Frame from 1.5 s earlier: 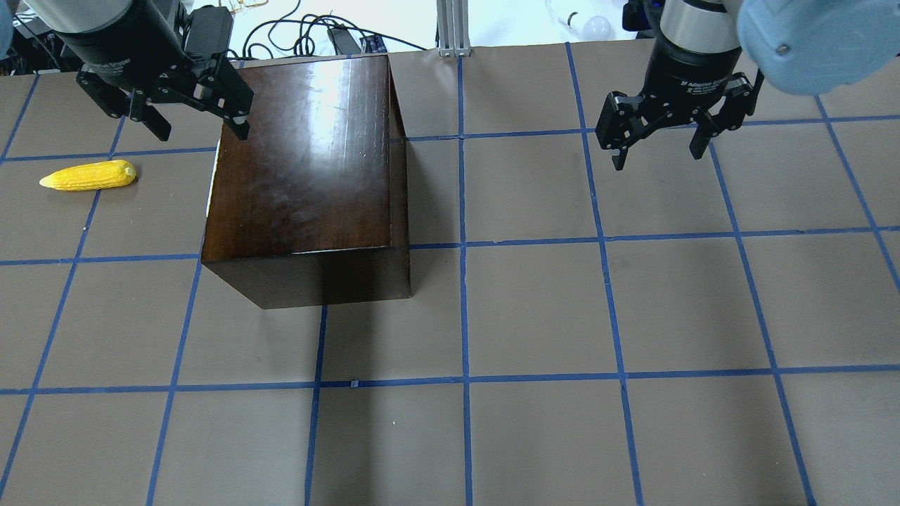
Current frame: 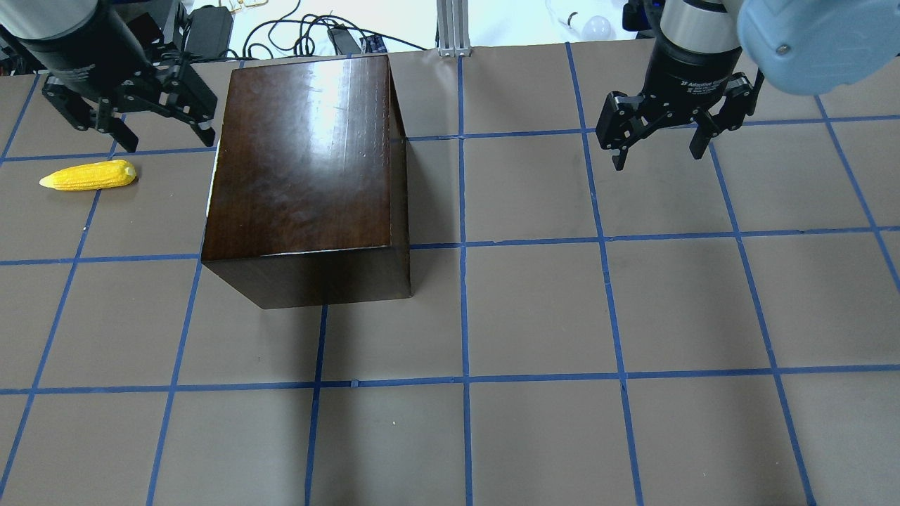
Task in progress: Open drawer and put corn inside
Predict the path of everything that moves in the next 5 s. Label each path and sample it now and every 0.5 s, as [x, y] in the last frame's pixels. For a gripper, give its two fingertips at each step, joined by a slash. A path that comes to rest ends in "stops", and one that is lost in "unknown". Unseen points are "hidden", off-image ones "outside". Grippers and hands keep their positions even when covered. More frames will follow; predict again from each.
wooden drawer with white handle: [284, 181] [284, 181] [284, 181] [284, 181] [284, 181] [284, 181] [284, 181] [284, 181] [278, 181] [268, 182] [250, 183]
robot's left gripper: [138, 148]/[209, 142] [119, 161]/[179, 147] [151, 173]/[202, 162] [165, 180]/[210, 170] [174, 178]/[216, 167] [181, 184]/[222, 173] [190, 190]/[229, 179] [190, 194]/[229, 182] [182, 195]/[221, 183] [170, 193]/[209, 180] [153, 197]/[191, 183]

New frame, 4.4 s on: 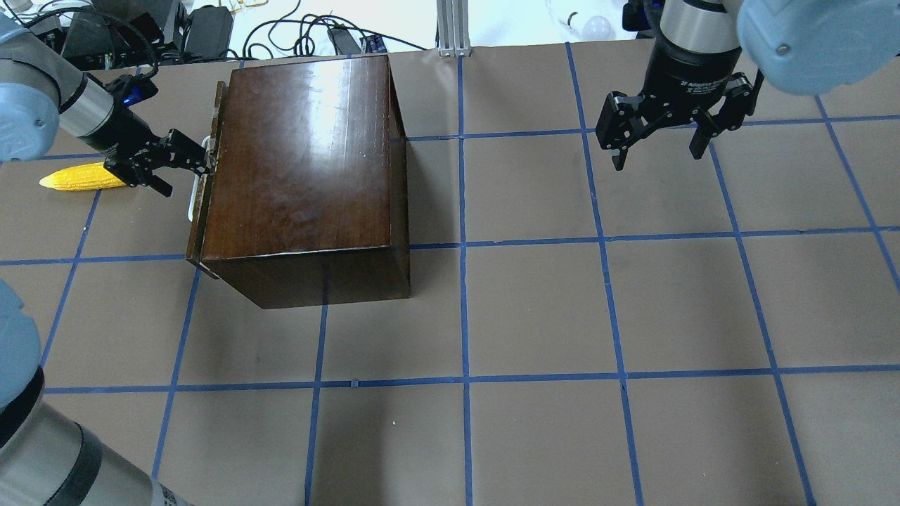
wooden drawer with white handle: [271, 181] [254, 183] [236, 184] [225, 185] stops
robot's left gripper: [174, 193]/[213, 180] [156, 197]/[195, 182] [137, 201]/[175, 185] [126, 204]/[164, 187] [120, 202]/[159, 185] [90, 187]/[132, 173] [51, 179]/[93, 185] [40, 163]/[68, 188] [56, 148]/[64, 184] [75, 144]/[68, 183] [80, 158]/[71, 196]

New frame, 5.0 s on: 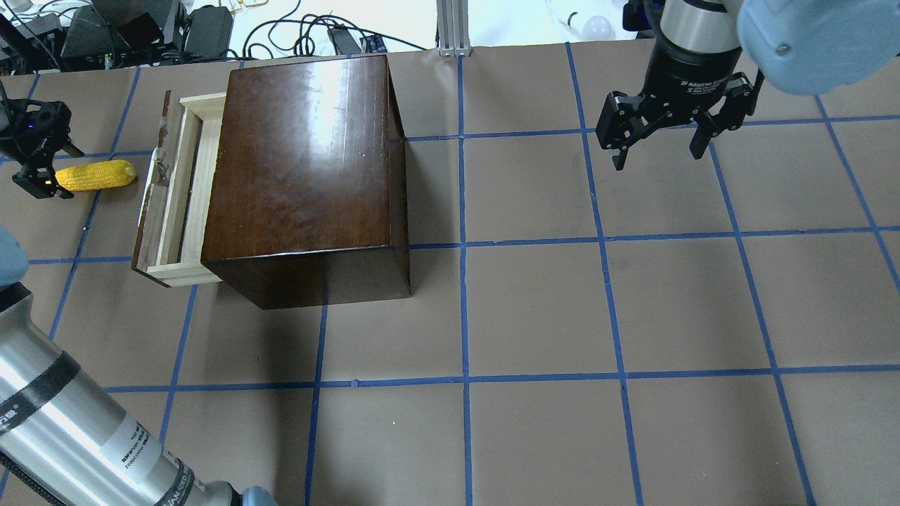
yellow corn cob: [89, 176] [89, 176] [88, 175] [88, 174] [85, 162] [79, 137] [74, 112] [110, 126] [148, 142] [172, 154] [177, 162]
robot's left gripper: [80, 157]/[71, 195] [93, 161]/[84, 199] [102, 170]/[95, 198] [102, 174]/[99, 190] [97, 165]/[97, 182] [84, 143]/[87, 153] [86, 112]/[95, 120] [119, 113]/[133, 116] [153, 137]/[170, 136] [179, 156]/[195, 154] [184, 162]/[200, 160]

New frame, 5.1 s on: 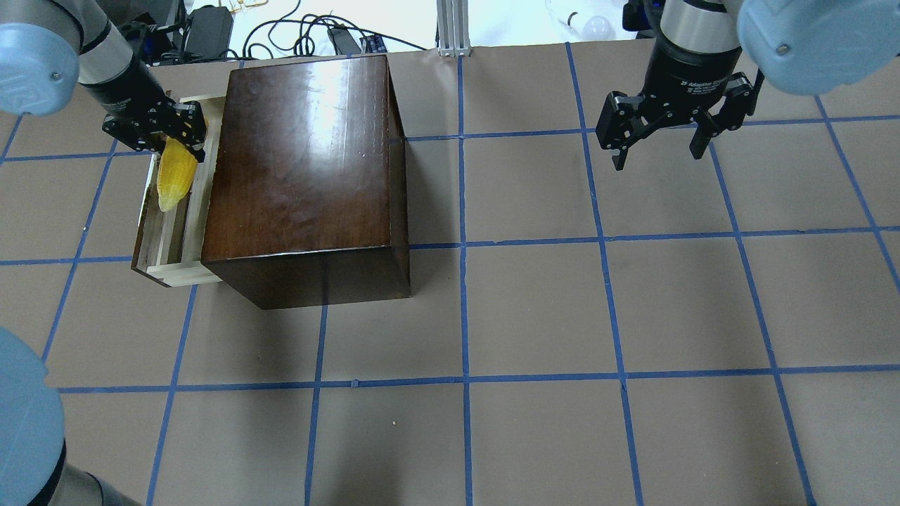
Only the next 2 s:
yellow corn cob: [179, 163] [193, 188] stops
robot's left gripper: [183, 162]/[200, 160] [158, 159]/[209, 152] [151, 144]/[206, 138] [179, 134]/[242, 129] [201, 148]/[269, 146]

